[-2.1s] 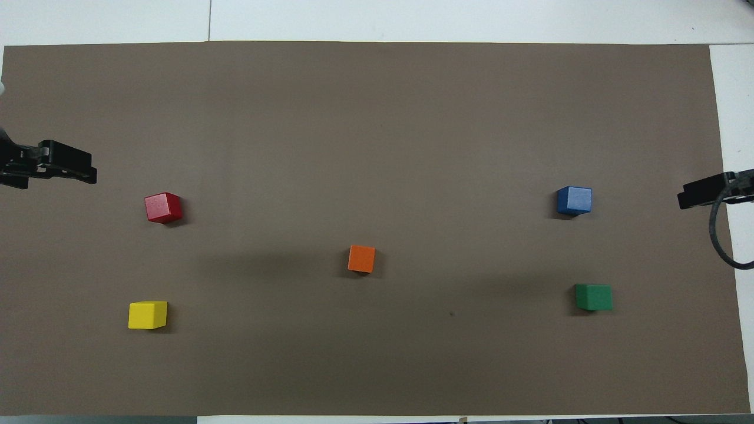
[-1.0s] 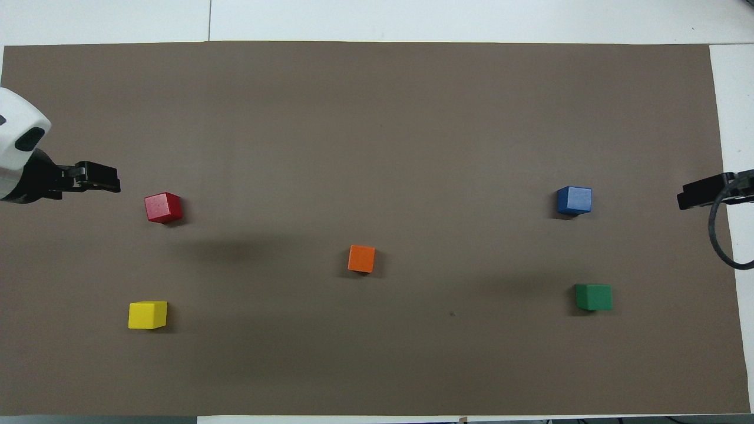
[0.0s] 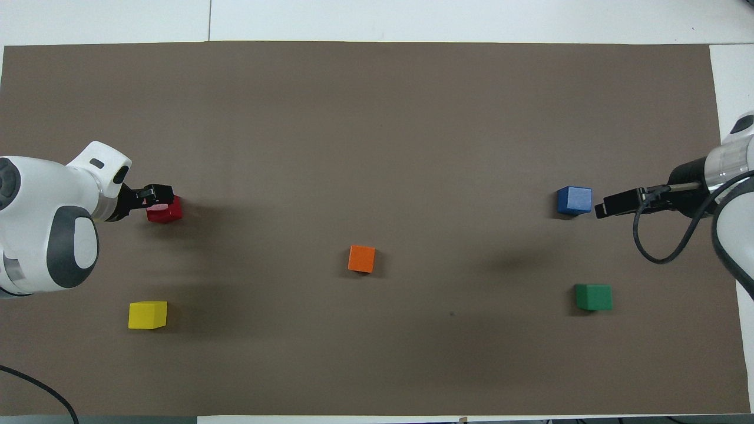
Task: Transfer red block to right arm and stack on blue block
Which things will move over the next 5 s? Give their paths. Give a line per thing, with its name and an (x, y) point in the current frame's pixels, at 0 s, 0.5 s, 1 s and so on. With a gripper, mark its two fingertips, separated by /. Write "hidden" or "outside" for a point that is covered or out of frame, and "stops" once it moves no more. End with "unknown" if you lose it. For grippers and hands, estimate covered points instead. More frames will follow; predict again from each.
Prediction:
red block: (164, 208) (164, 208) (164, 208) (178, 205) (251, 217) (298, 222) (336, 224) (355, 227) (358, 229) (358, 230) (362, 225)
robot's left gripper: (169, 196)/(128, 208) (178, 198)/(138, 208) (160, 192)/(136, 200) (182, 186)/(165, 211) (262, 198)/(253, 235) (346, 203)/(350, 239) (349, 208)/(356, 242) (355, 211)/(365, 244) (355, 213)/(365, 246) (355, 213)/(365, 247) (317, 189)/(335, 247)
robot's right gripper: (632, 207)/(590, 209) (559, 206)/(536, 202) (511, 201)/(505, 193) (457, 218)/(467, 209) (401, 233)/(424, 221) (374, 254)/(408, 243) (365, 245)/(403, 234) (345, 235)/(381, 226) (342, 228)/(372, 216) (341, 227)/(362, 219) (345, 220)/(365, 211)

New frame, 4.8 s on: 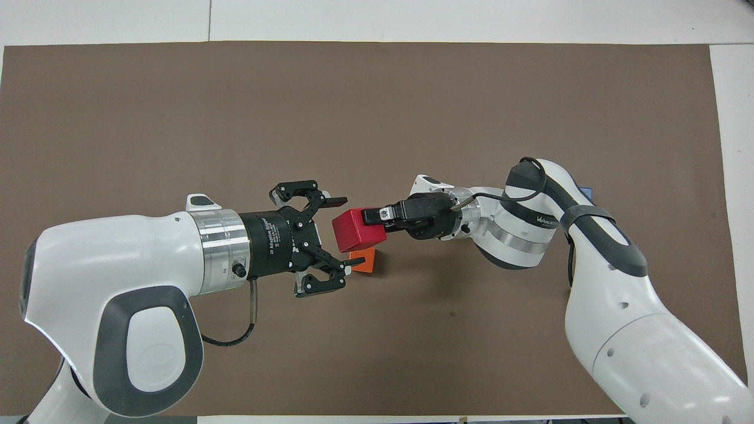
red block: (358, 230) (367, 218) (428, 221) (516, 236) (583, 219) (597, 201) (588, 199) stops
robot's left gripper: (346, 204)/(361, 255) (248, 170)/(264, 229) (180, 167)/(173, 224) (130, 172)/(83, 205) (110, 173)/(49, 190) (112, 203)/(49, 216) (117, 206)/(54, 217) (116, 196)/(53, 208) (115, 191)/(52, 203) stops
robot's right gripper: (342, 225)/(363, 216) (363, 212)/(379, 203) (437, 218)/(437, 213) (514, 229)/(501, 232) (592, 211)/(567, 217) (608, 188)/(577, 190) (602, 194)/(574, 192) (599, 194)/(572, 192) (601, 191)/(575, 189) (602, 191)/(574, 189) (623, 191)/(577, 187)

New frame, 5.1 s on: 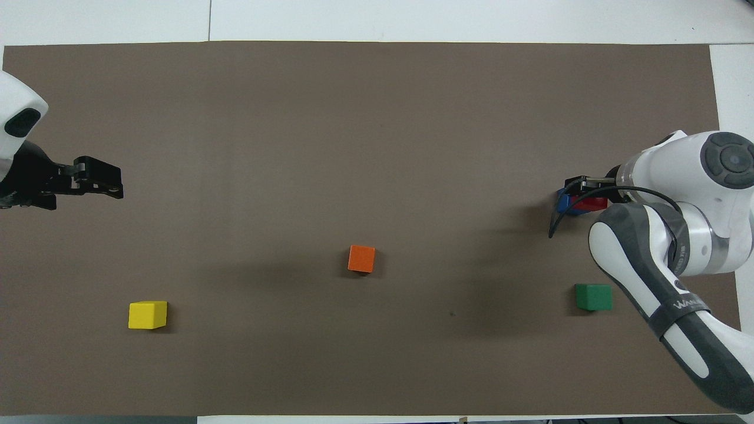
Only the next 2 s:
robot's right gripper: (632, 185)/(584, 182) (675, 173)/(619, 175) (727, 193)/(665, 201) (747, 198)/(682, 206) outside/(691, 205)

